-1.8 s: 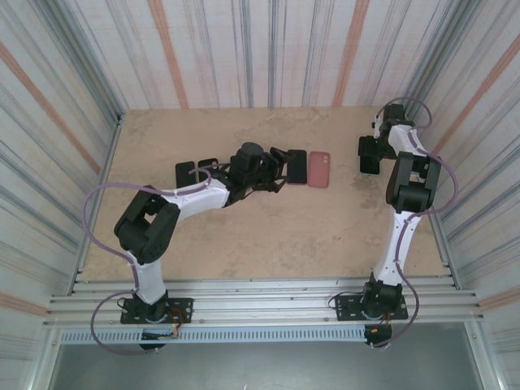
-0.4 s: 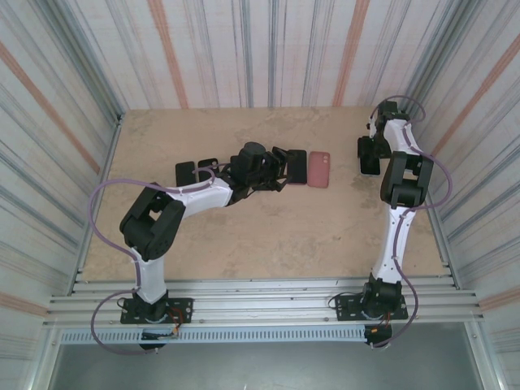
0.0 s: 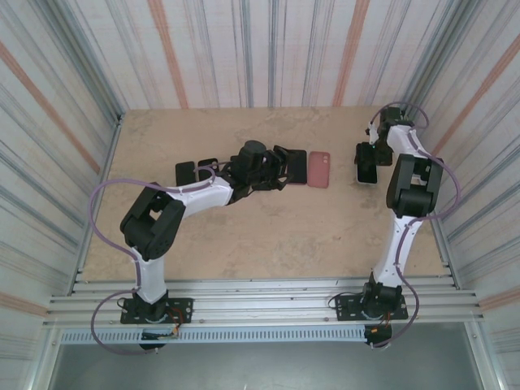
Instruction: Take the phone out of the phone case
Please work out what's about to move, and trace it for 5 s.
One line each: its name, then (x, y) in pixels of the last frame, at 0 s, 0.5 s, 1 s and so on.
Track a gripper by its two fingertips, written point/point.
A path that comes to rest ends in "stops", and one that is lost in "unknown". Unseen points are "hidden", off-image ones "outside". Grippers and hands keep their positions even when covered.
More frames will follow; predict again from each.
black phone with purple edge: (366, 165) (356, 169) (323, 168) (310, 169) (306, 169) (306, 165) (301, 148) (297, 131) (295, 126) (294, 121) (295, 117)
light blue phone case: (366, 165) (356, 169) (323, 168) (309, 169) (306, 169) (305, 165) (301, 148) (297, 132) (295, 126) (294, 121) (295, 117)
robot's left gripper: (292, 174)/(297, 154) (295, 169)/(303, 151) (293, 156)/(308, 146) (295, 153)/(305, 149) (300, 152)/(302, 151) (298, 150)/(300, 149) (281, 131)/(282, 130) (280, 116)/(281, 114) (278, 115)/(279, 113) (277, 112)/(277, 110) (276, 106)/(276, 104)
robot's right gripper: (355, 162)/(374, 163) (344, 165)/(362, 167) (313, 166)/(328, 163) (301, 168)/(314, 162) (297, 168)/(310, 162) (298, 169)/(313, 163) (313, 165)/(322, 167) (308, 152)/(310, 155) (305, 147)/(305, 150) stops

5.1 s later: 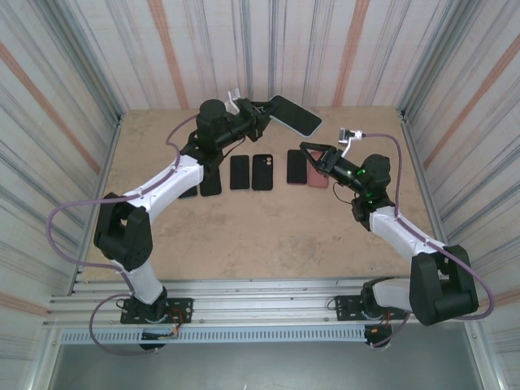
black phone with purple edge: (295, 116) (292, 115) (292, 116) (289, 119) (283, 124) (276, 130) (270, 138) (264, 148) stops
light blue phone case: (295, 116) (292, 115) (292, 116) (289, 119) (283, 124) (276, 130) (270, 138) (264, 148) stops
robot's left gripper: (276, 106)/(276, 104) (274, 106)/(274, 104) (274, 106)/(274, 104) (274, 108)/(274, 106) (272, 107)/(272, 104) (268, 107)/(269, 107) (264, 122)/(264, 123) (261, 132)/(261, 133) stops
robot's right gripper: (301, 145)/(302, 147) (302, 137)/(303, 138) (302, 136)/(302, 137) (302, 141)/(302, 142) (307, 141)/(308, 142) (307, 148)/(313, 144) (289, 171)/(292, 161) (279, 176)/(279, 169) (276, 179)/(276, 174) stops

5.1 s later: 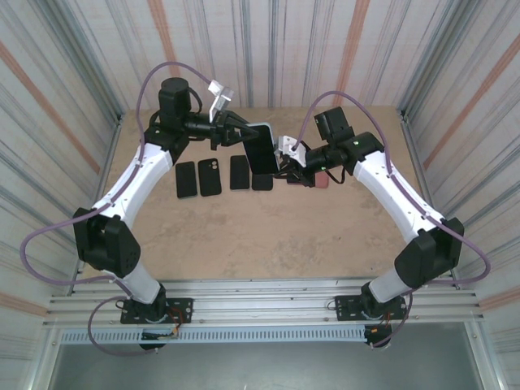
black phone with purple edge: (261, 149) (260, 149) (261, 148) (262, 148) (267, 143) (269, 142) (268, 145) (271, 139) (276, 131) stops
light blue phone case: (261, 149) (260, 149) (261, 148) (262, 148) (267, 143) (269, 142) (268, 145) (271, 139) (276, 132) stops
robot's left gripper: (258, 132)/(257, 134) (257, 132)/(257, 133) (258, 130)/(257, 132) (260, 127)/(260, 129) (263, 121)/(263, 121) (264, 120)/(264, 119) (263, 121)/(264, 117) (260, 128)/(264, 117) (262, 148)/(266, 134) (278, 156)/(280, 143) (279, 153)/(280, 142)
robot's right gripper: (275, 177)/(275, 174) (275, 174)/(275, 171) (273, 172)/(273, 169) (273, 165)/(274, 159) (273, 160)/(274, 157) (275, 153)/(276, 153) (273, 155)/(273, 155) (276, 150)/(276, 150) (282, 140)/(282, 141) stops

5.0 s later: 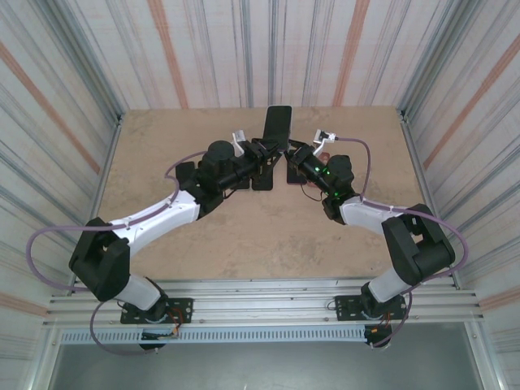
black phone with purple edge: (277, 128) (277, 130) (280, 126) (285, 121) (296, 128) (311, 141) (326, 154) (337, 163) (345, 167) (349, 169) (350, 171)
light blue phone case: (277, 129) (278, 133) (282, 132) (288, 133) (310, 137) (341, 142) (369, 146) (380, 148) (384, 150) (383, 153) (383, 155)
robot's left gripper: (279, 153)/(280, 141) (274, 150)/(275, 139) (276, 138)/(276, 134) (280, 131)/(280, 129) (281, 133)/(281, 131) (301, 152)/(302, 150) (326, 162)/(327, 160) (340, 170)/(341, 168) (345, 172)/(346, 170) (349, 174)/(349, 172) (350, 182)/(353, 174)
robot's right gripper: (279, 139)/(279, 140) (279, 141)/(279, 142) (280, 139)/(281, 140) (285, 138)/(286, 139) (307, 147)/(308, 148) (344, 146)/(346, 147) (372, 154)/(373, 155) (383, 157)/(384, 158) (385, 158)/(387, 159) (384, 161)/(386, 162) (384, 163)/(386, 164)

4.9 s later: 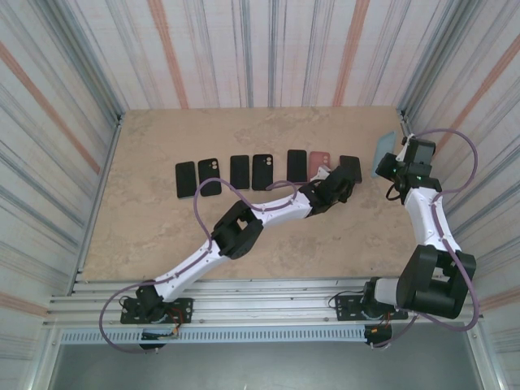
light blue phone case: (383, 154) (382, 158) (381, 160) (379, 162) (374, 167) (371, 170) stops
robot's left gripper: (351, 180)/(352, 173) (350, 190)/(354, 178) (352, 185)/(356, 172) (347, 186)/(353, 171) (334, 154)/(343, 138) (320, 154)/(330, 139) (314, 147)/(324, 132) (311, 146)/(320, 132) (283, 137)/(297, 127) (223, 163)/(245, 166) (167, 195)/(192, 195)
robot's right gripper: (384, 163)/(386, 163) (383, 164)/(385, 165) (383, 168)/(385, 169) (381, 171)/(383, 172) (377, 173)/(379, 174) (374, 174)/(376, 175) (372, 173)/(379, 177) (374, 164)/(385, 171) (352, 152)/(370, 157) (330, 168)/(355, 167) (352, 193)/(379, 197)

